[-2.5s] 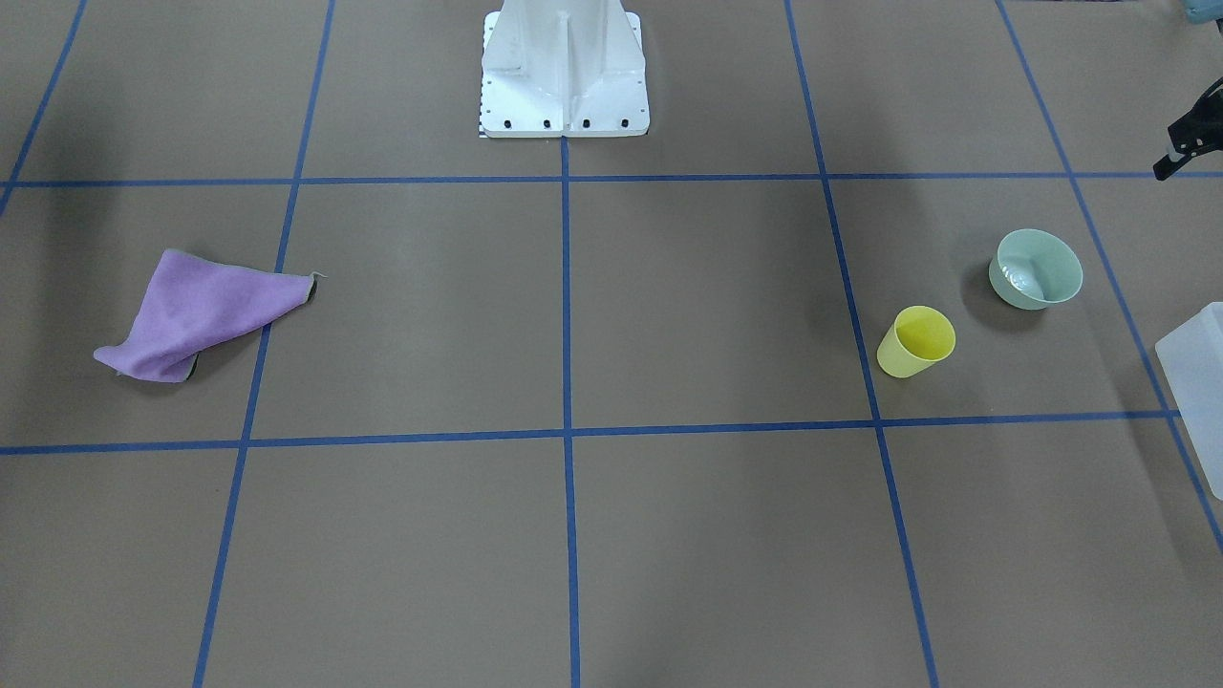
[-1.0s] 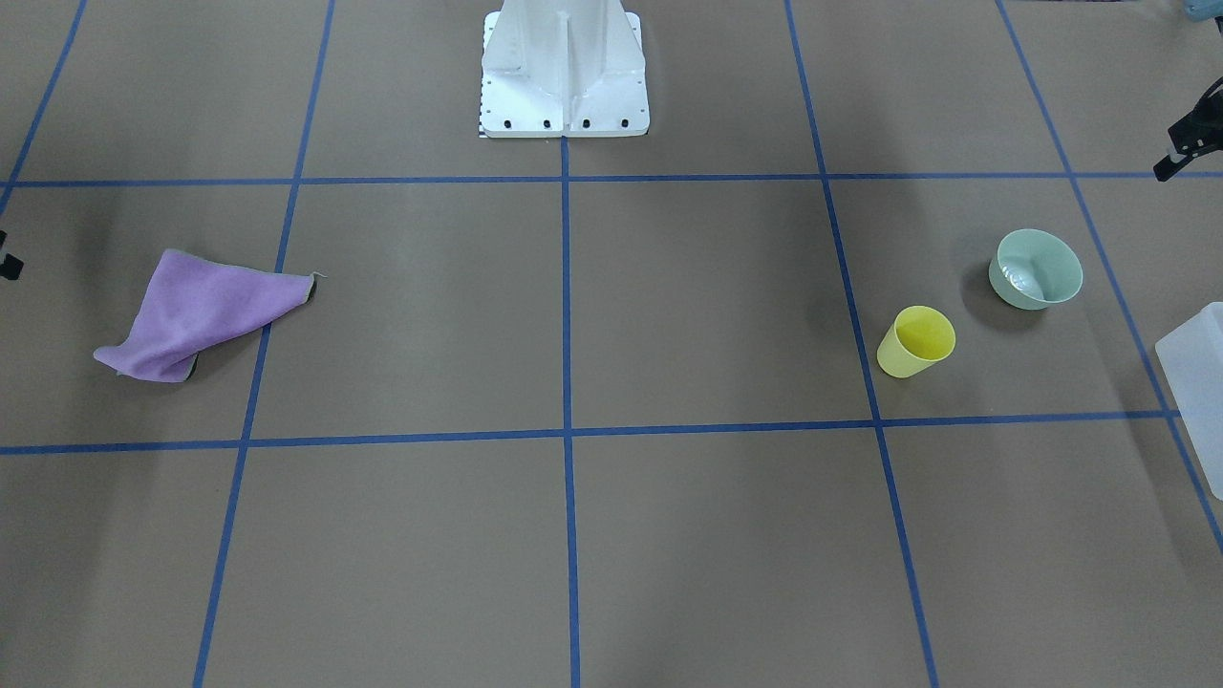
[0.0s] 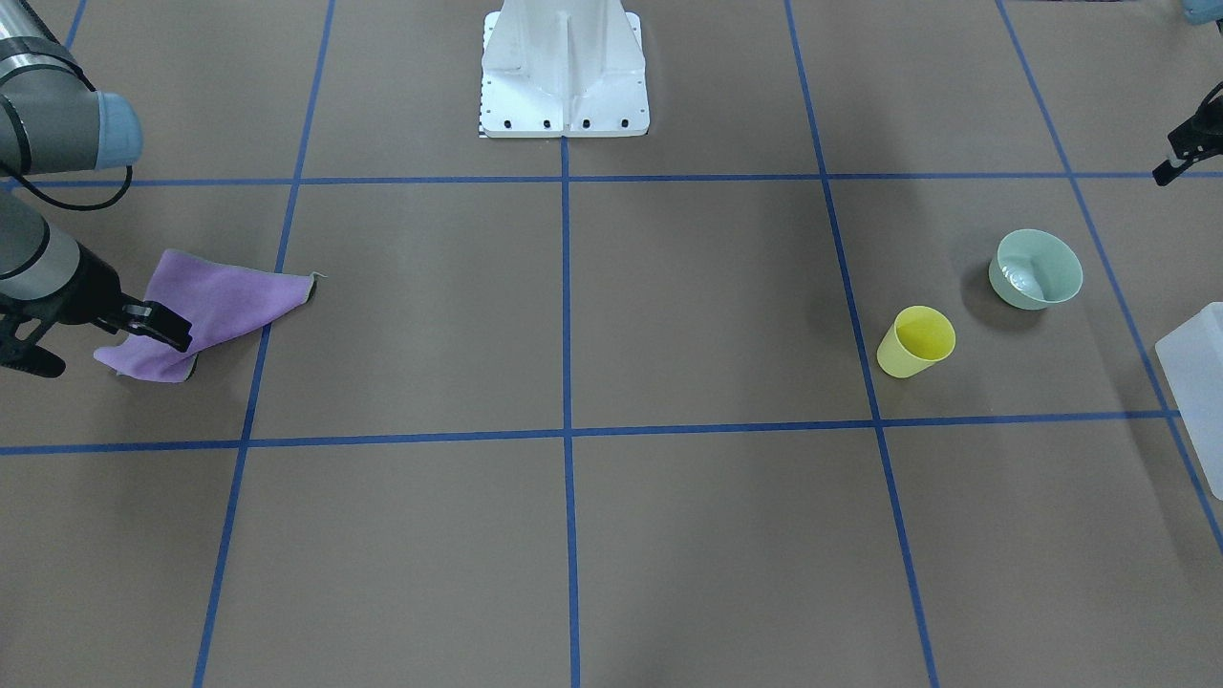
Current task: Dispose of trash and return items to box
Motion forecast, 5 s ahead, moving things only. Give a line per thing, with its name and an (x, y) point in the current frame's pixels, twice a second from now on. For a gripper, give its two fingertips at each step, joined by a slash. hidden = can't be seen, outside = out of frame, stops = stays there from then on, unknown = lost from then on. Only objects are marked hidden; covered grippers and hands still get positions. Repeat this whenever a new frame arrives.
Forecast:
purple cloth: (201, 312) (203, 314) (177, 309) (99, 292) (33, 277) hidden hidden hidden hidden hidden hidden
robot's left gripper: outside/(1158, 182) outside/(1158, 184) outside/(1158, 185) (1215, 207)/(1148, 201) (1110, 259)/(1040, 263) (1028, 305)/(963, 311) (1004, 322)/(941, 330) (984, 328)/(926, 335) (959, 334)/(932, 338) (932, 335)/(931, 335) (952, 328)/(951, 329)
robot's right gripper: (199, 338)/(137, 322) (229, 338)/(170, 325) (221, 340)/(200, 336) (142, 325)/(138, 325) outside outside outside outside outside outside outside

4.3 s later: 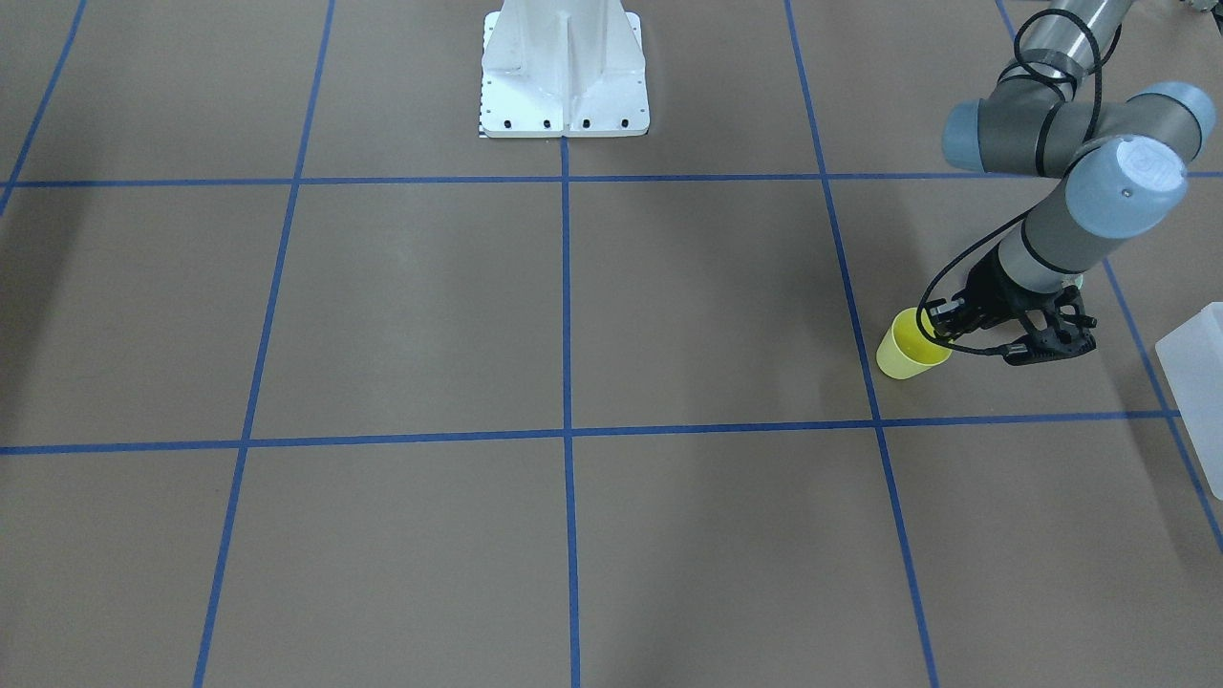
yellow cup: (915, 340) (922, 336) (963, 331) (1066, 328) (1170, 324) hidden hidden hidden hidden hidden hidden
robot's left gripper: (940, 338)/(939, 338) (938, 331)/(936, 331) (969, 329)/(967, 329) (1053, 330)/(1052, 330) outside outside outside outside outside outside outside/(1200, 299)

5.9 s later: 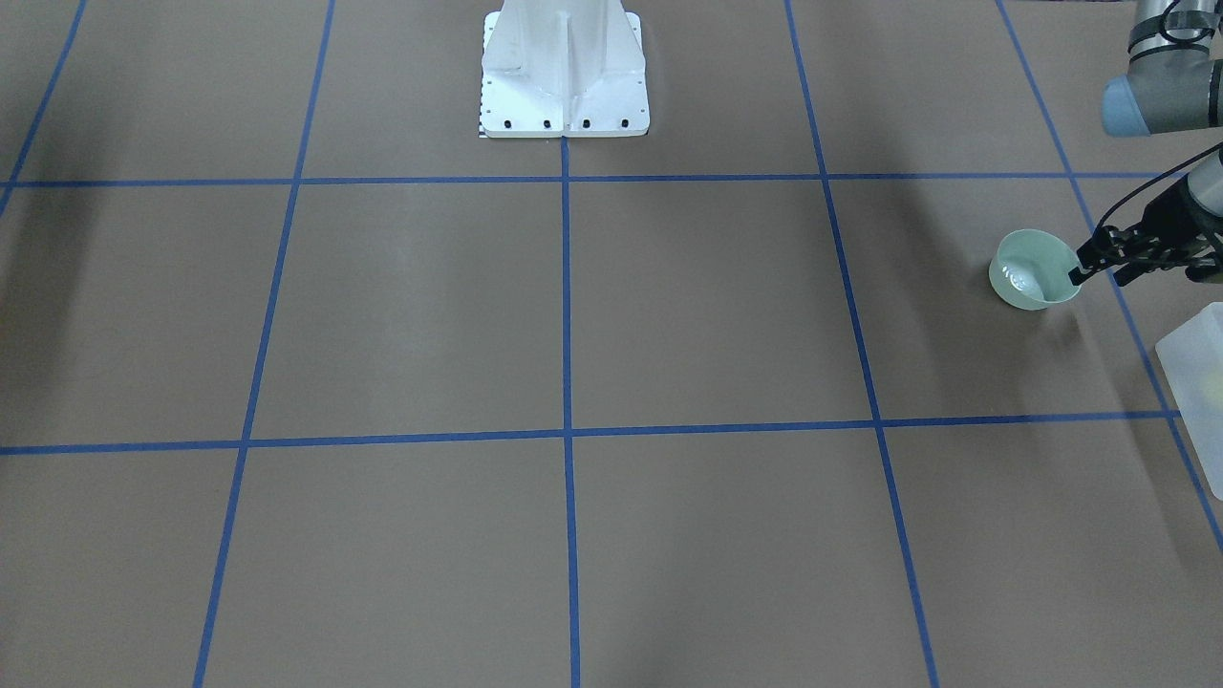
robot's left gripper: (1116, 283)/(1073, 282) (1094, 289)/(1059, 287) (1067, 286)/(1066, 286) (1106, 282)/(1105, 282) outside outside outside outside outside outside outside

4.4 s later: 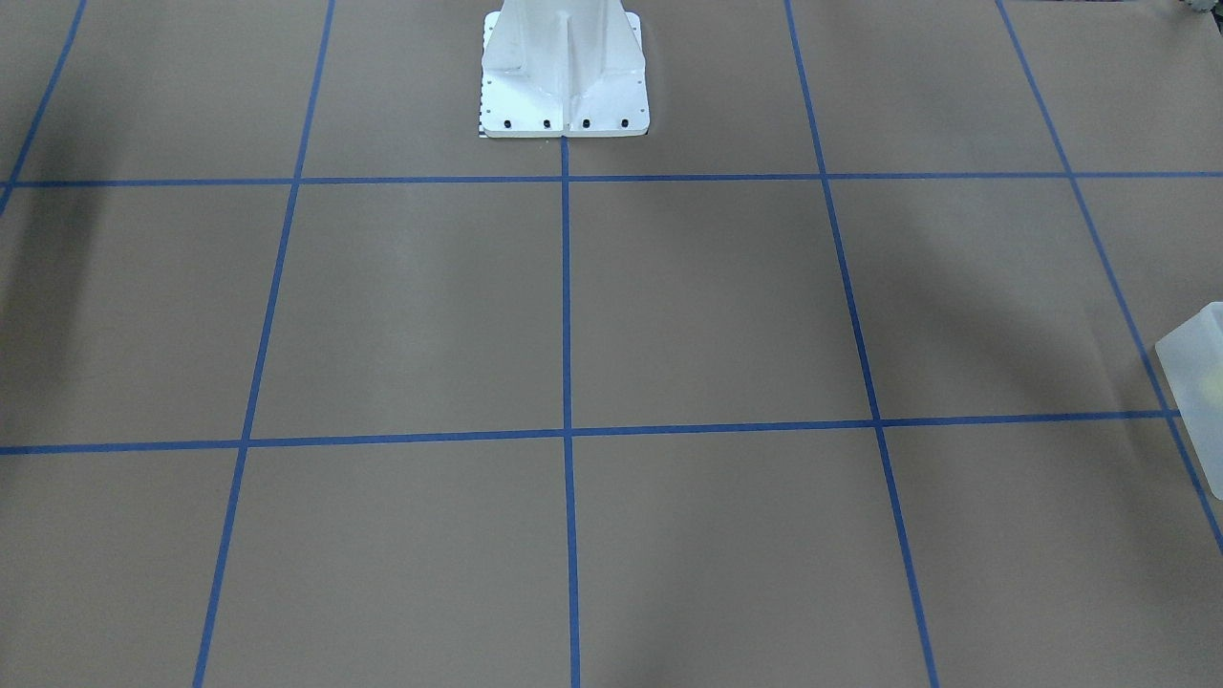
robot's left gripper: outside outside outside outside outside outside outside outside outside/(1213, 237) outside/(1202, 241) outside/(1202, 244)

